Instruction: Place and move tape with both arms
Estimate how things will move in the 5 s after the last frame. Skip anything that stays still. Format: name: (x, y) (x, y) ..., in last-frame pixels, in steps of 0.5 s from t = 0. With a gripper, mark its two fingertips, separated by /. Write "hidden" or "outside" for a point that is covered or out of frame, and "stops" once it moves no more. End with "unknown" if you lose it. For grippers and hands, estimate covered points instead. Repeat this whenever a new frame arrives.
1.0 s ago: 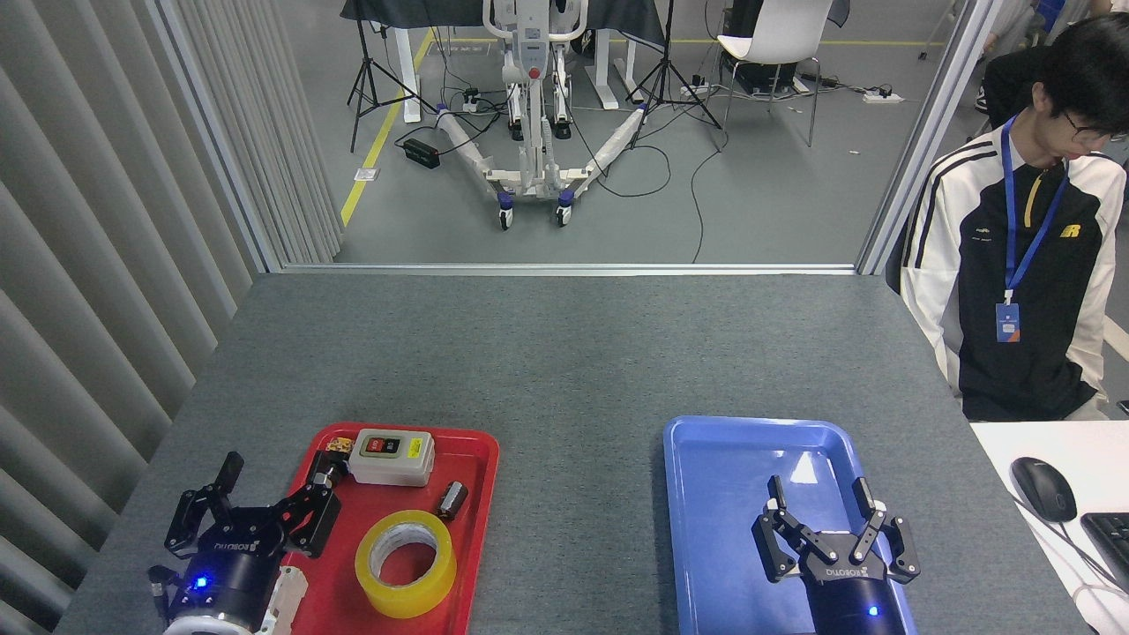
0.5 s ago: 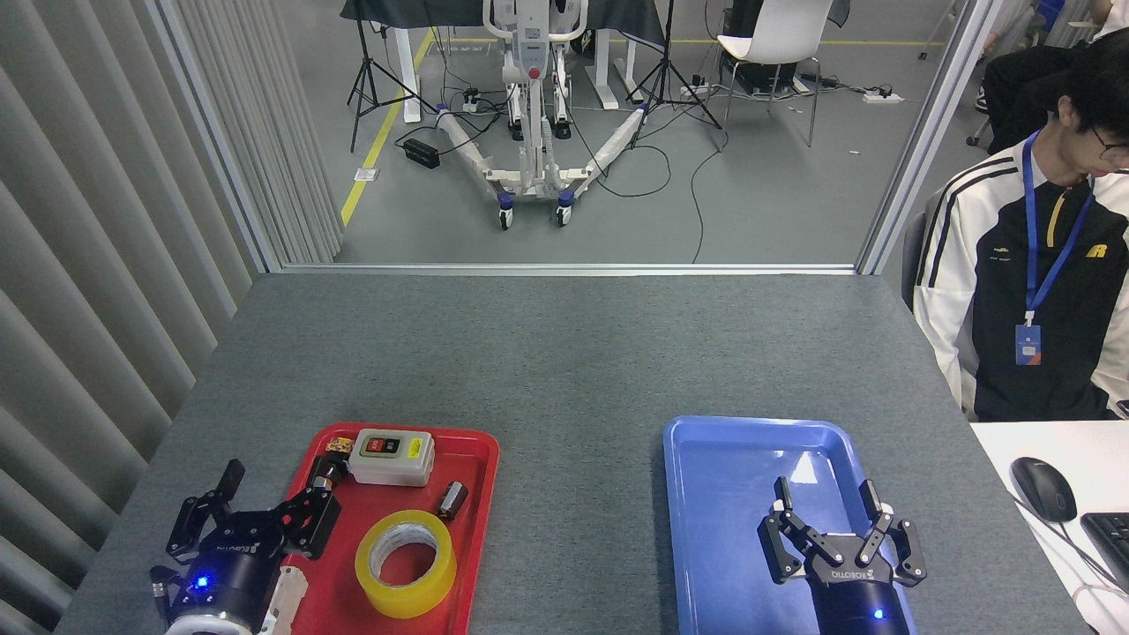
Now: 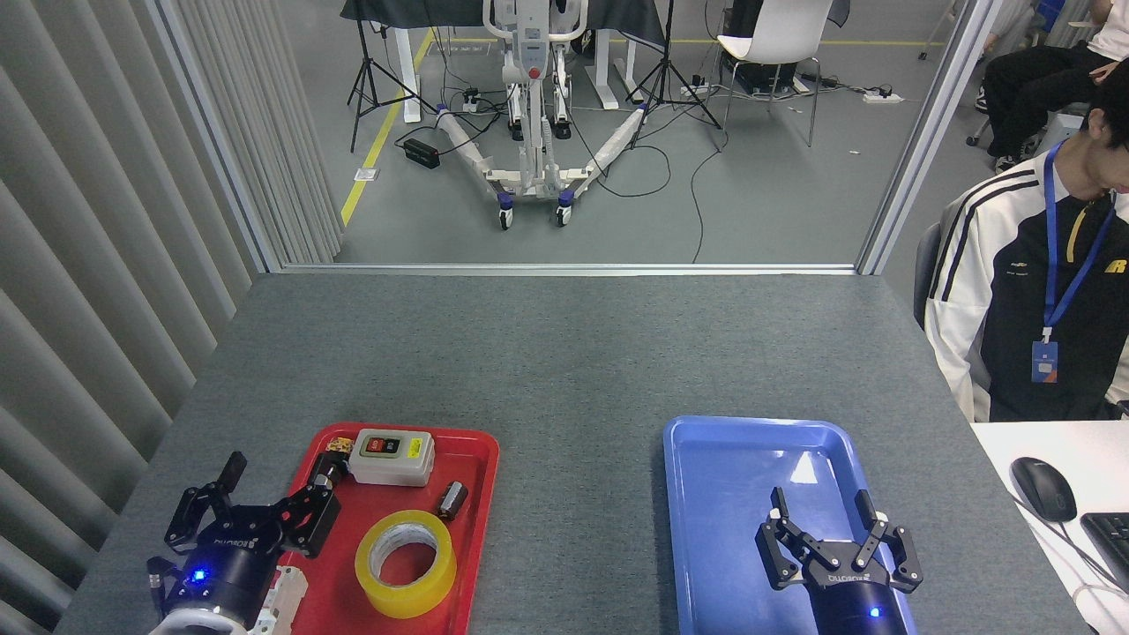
yellow tape roll: (406, 563) (406, 563) (406, 563) (406, 563) (407, 563) (492, 500) (568, 470) (613, 492) (640, 532) (688, 551) (764, 514)
robot's left gripper: (243, 452)/(321, 452) (309, 453)/(378, 464) (318, 510)/(385, 525) (345, 523)/(401, 540) (384, 540)/(384, 540) (462, 487)/(462, 487) (554, 438)/(554, 438) (603, 472)/(603, 472) (604, 481)/(620, 501) (563, 432)/(596, 465) (348, 408)/(390, 423)
robot's right gripper: (857, 491)/(779, 489) (864, 488)/(784, 487) (868, 488)/(787, 487) (868, 490)/(787, 489) (868, 492)/(788, 491) (847, 486)/(769, 493) (778, 500)/(719, 550) (684, 500)/(636, 572) (602, 569)/(602, 569) (603, 577)/(603, 577) (713, 513)/(713, 513)

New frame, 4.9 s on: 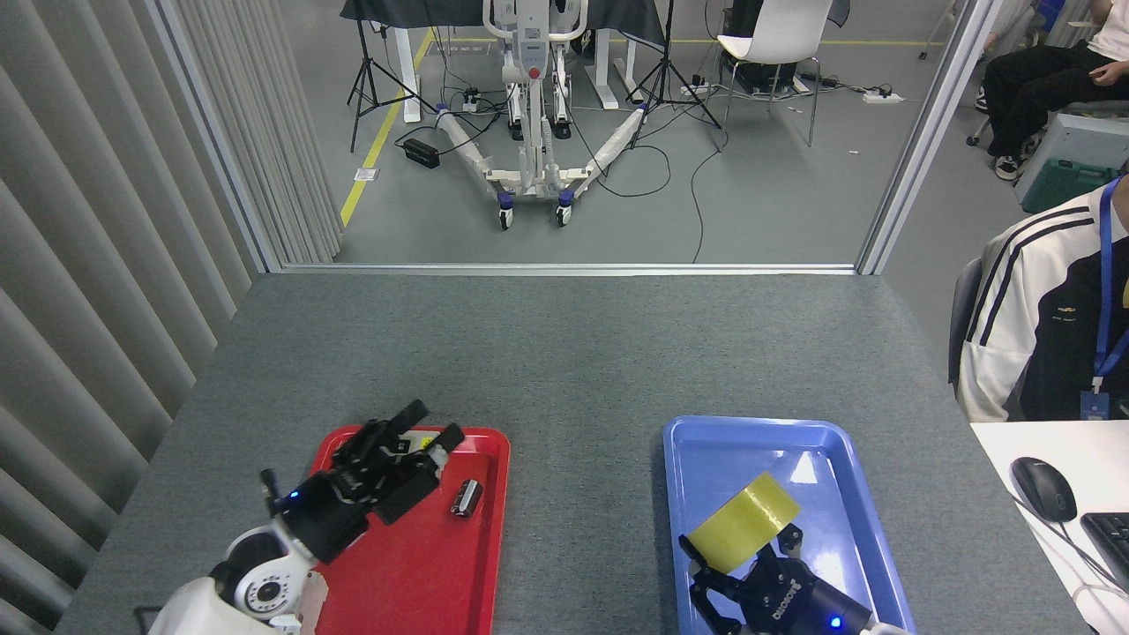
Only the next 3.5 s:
yellow tape roll: (743, 524) (824, 487) (812, 550) (773, 543) stops
robot's left gripper: (426, 404)/(458, 426) (269, 467)/(349, 468) (266, 504)/(344, 497) (271, 506)/(348, 499) (285, 486)/(361, 484) (288, 479)/(363, 477) (299, 447)/(373, 449) (308, 449)/(380, 452)
robot's right gripper: (681, 530)/(681, 530) (768, 502)/(768, 502) (821, 539)/(756, 552) (826, 499)/(760, 507) (888, 441)/(810, 444) (876, 467)/(798, 469) stops

